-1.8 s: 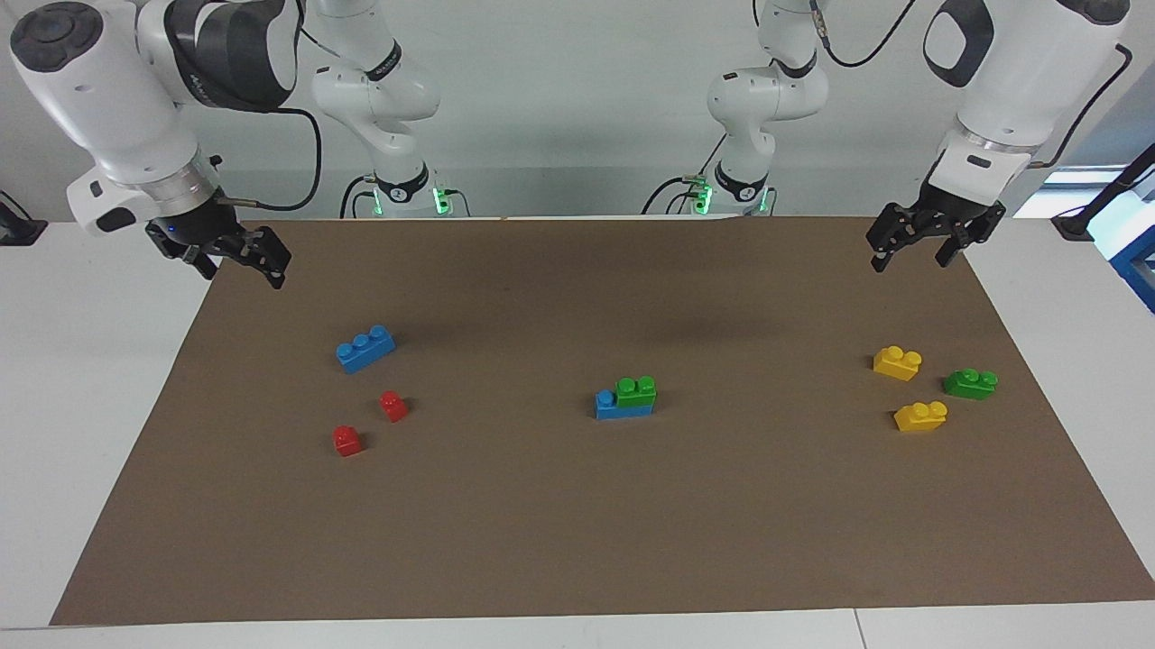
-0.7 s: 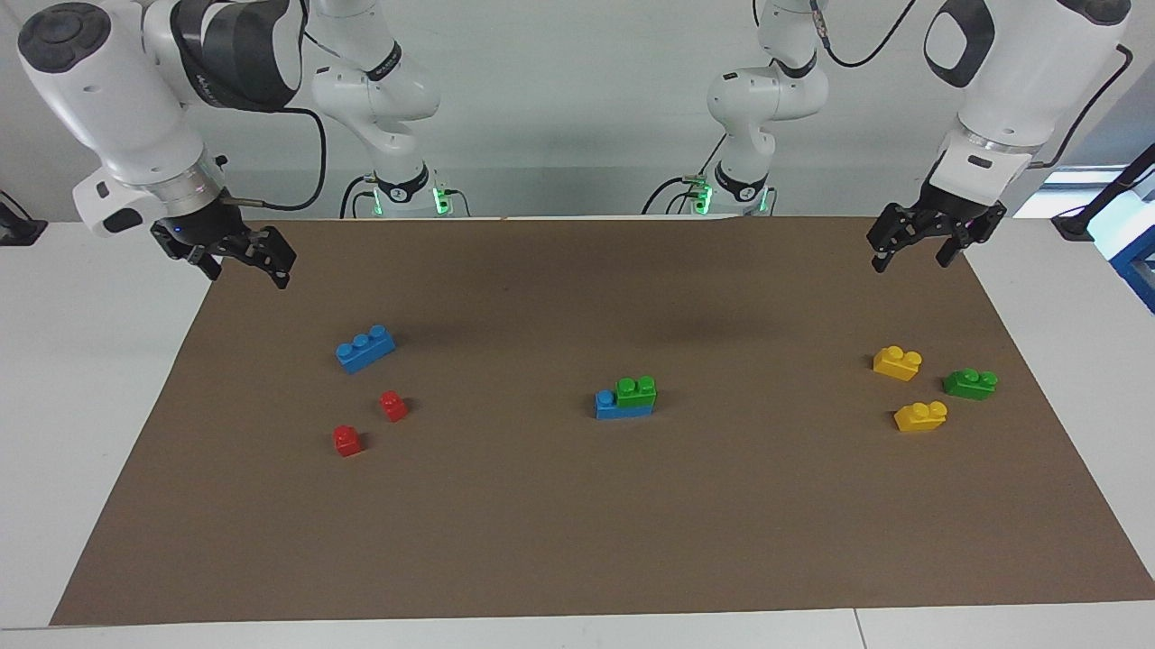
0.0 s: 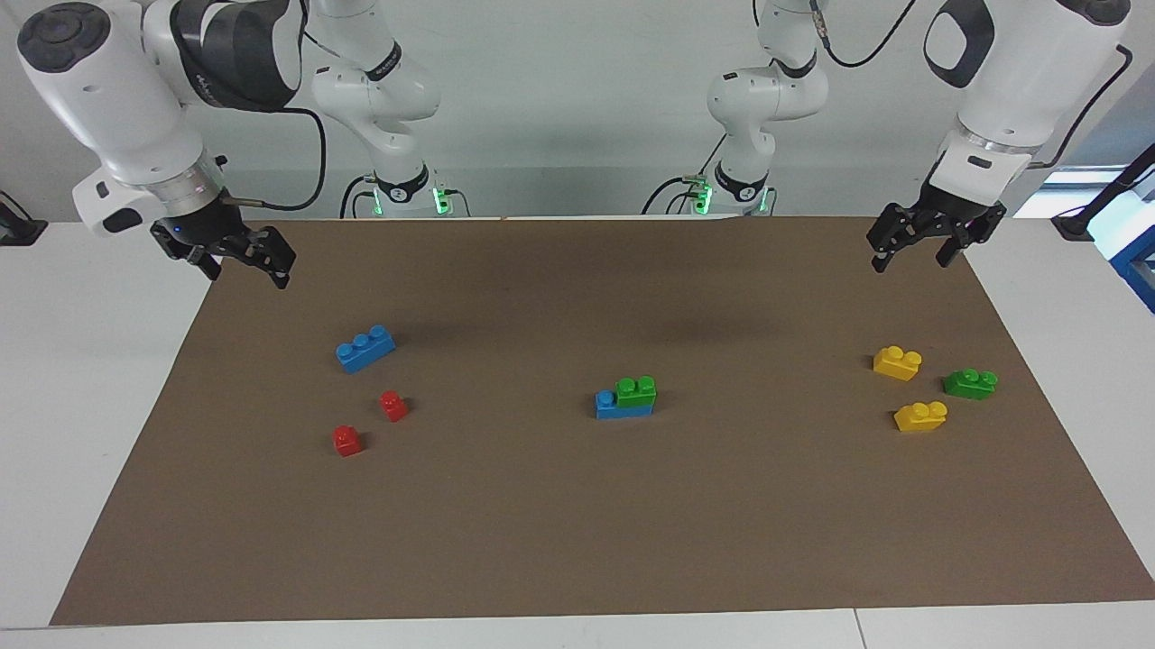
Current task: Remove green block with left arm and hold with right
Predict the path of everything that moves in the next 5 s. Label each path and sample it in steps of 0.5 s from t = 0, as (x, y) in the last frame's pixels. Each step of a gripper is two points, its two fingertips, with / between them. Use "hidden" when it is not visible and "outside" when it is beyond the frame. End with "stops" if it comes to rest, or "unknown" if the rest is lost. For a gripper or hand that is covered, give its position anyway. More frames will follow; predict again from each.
robot's left gripper: (883, 267)/(942, 261) (884, 267)/(944, 261) (867, 273)/(916, 256) (806, 282)/(838, 252) (759, 290)/(772, 254) (725, 316)/(725, 275) (694, 344)/(691, 300) (684, 361)/(677, 317) (677, 365)/(670, 320) (681, 367)/(668, 322) (673, 372)/(660, 327)
robot's right gripper: (218, 275)/(282, 283) (218, 275)/(281, 283) (189, 283)/(242, 292) (213, 265)/(246, 293) (294, 248)/(293, 292) (345, 273)/(335, 325) (398, 297)/(395, 350) (429, 334)/(421, 387) (488, 365)/(484, 417) (529, 392)/(530, 441) (559, 396)/(563, 442)

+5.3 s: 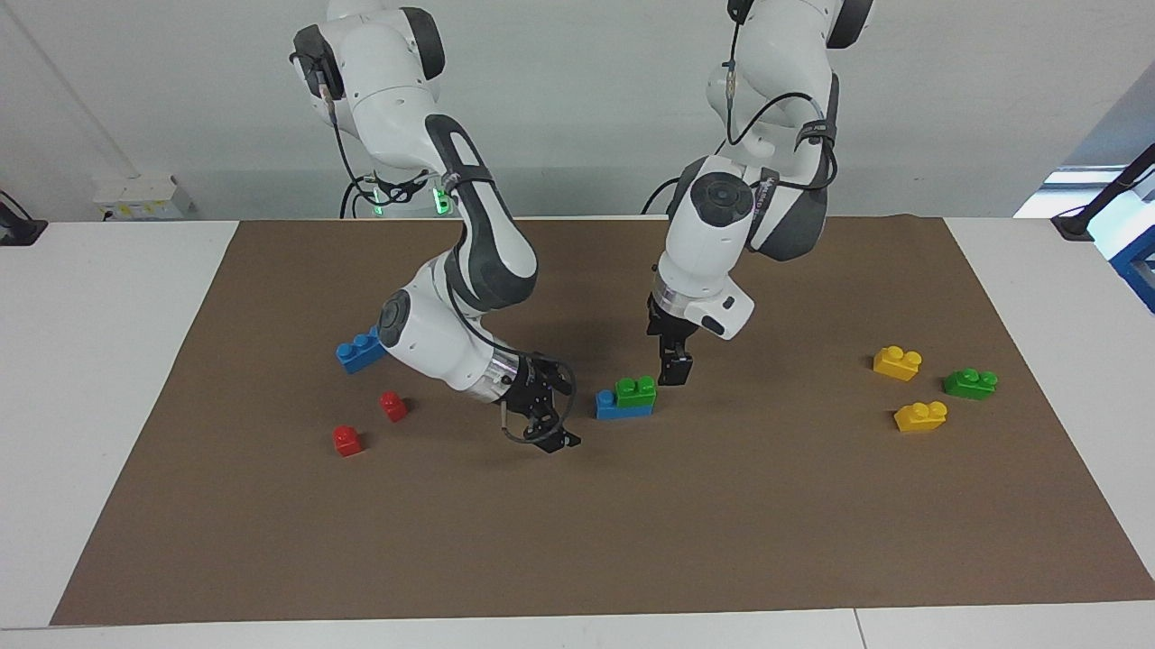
robot's left gripper: (666, 382)/(654, 337) (660, 393)/(649, 346) (663, 398)/(650, 352) (659, 403)/(645, 358) (654, 408)/(640, 363) (653, 411)/(639, 366) (649, 411)/(634, 367) (646, 413)/(631, 370) (642, 411)/(629, 372) (640, 407)/(636, 391) (644, 402)/(639, 386)
robot's right gripper: (571, 394)/(575, 441) (578, 385)/(581, 433) (588, 381)/(593, 428) (598, 381)/(604, 427) (605, 383)/(610, 428) (613, 398)/(615, 417) stops

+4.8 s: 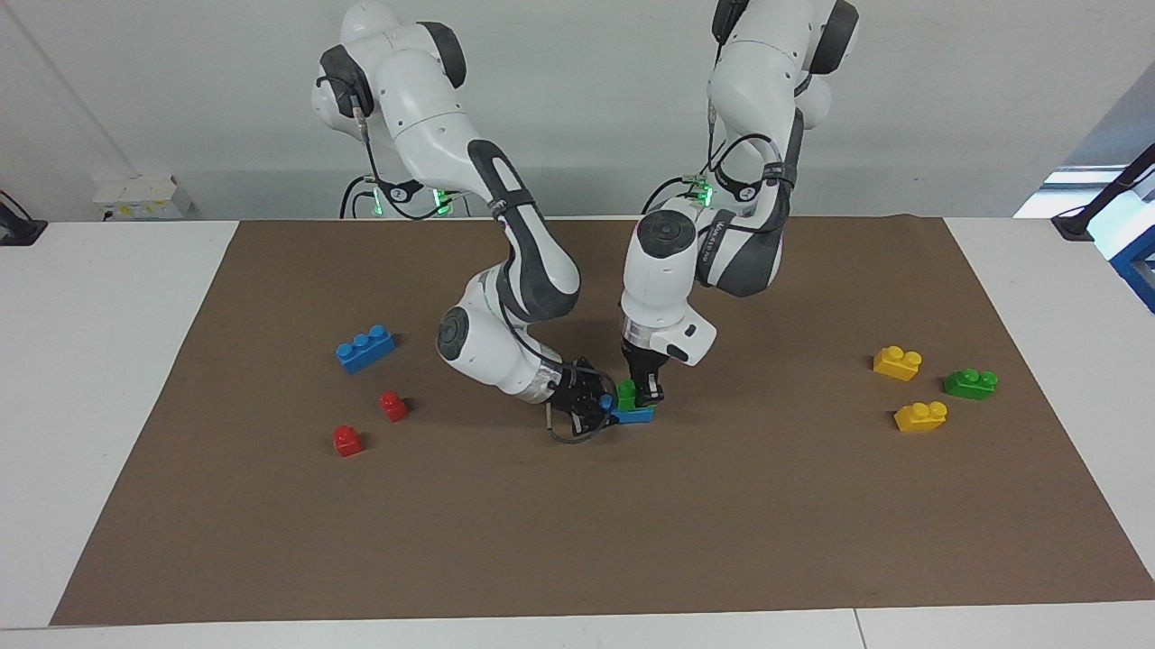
green block: (635, 393) (658, 374) (718, 335) (781, 324) (838, 320) (855, 345) (850, 367) (845, 384) (845, 390) stops
long blue block: (626, 409) (626, 411) (614, 412) (549, 406) (490, 401) (456, 393) (444, 388) (451, 385) stops
robot's left gripper: (642, 406)/(637, 390) (664, 387)/(659, 370) (727, 343)/(723, 326) (787, 334)/(791, 316) (842, 333)/(851, 320) (857, 357)/(864, 345) (849, 380)/(853, 367) (847, 396)/(850, 381) (848, 403)/(852, 389) stops
robot's right gripper: (613, 405)/(614, 421) (612, 405)/(614, 422) (610, 408)/(610, 425) (521, 402)/(527, 418) (471, 403)/(477, 418) (437, 393)/(442, 409) (428, 390)/(433, 405) (437, 387)/(442, 402) (441, 383)/(446, 397) stops

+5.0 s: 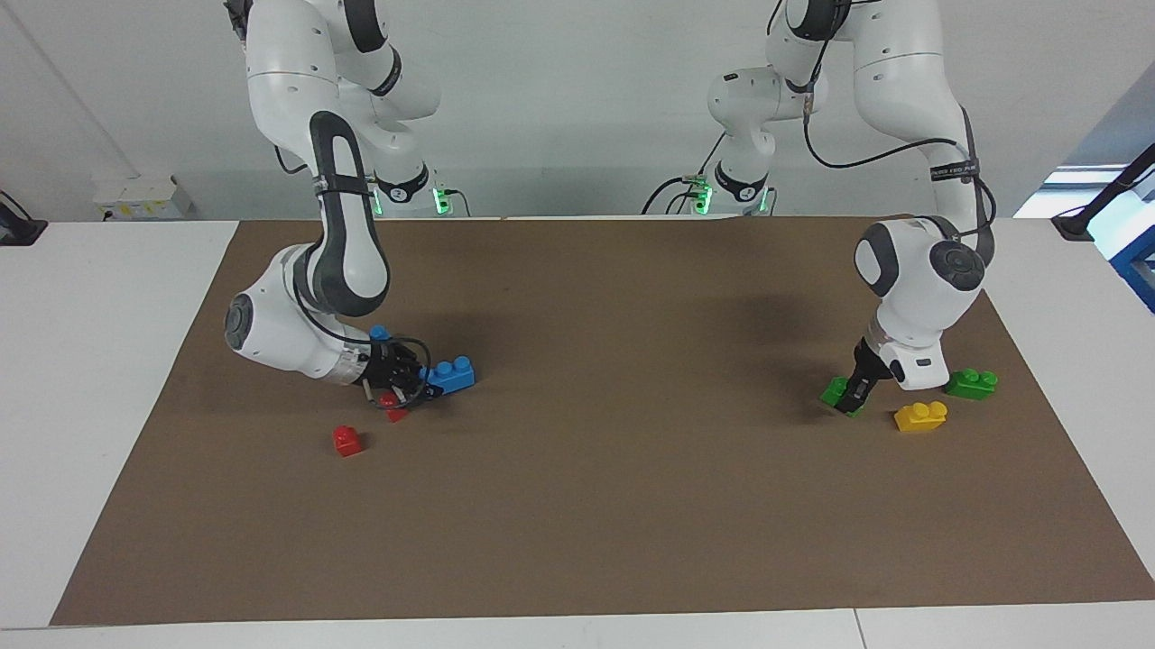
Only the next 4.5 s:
robot's left gripper: (843, 410)/(853, 388) (860, 405)/(878, 371) (901, 356)/(941, 332) (908, 295)/(964, 284) (905, 218)/(970, 215) (888, 233)/(948, 227) (892, 247)/(951, 240) (885, 244)/(943, 238) (885, 246)/(944, 241) (882, 262)/(939, 256)
robot's right gripper: (434, 379)/(440, 392) (424, 366)/(438, 403) (419, 364)/(432, 401) (355, 345)/(375, 376) (203, 308)/(248, 327) (160, 253)/(214, 268) (229, 273)/(289, 281) stops

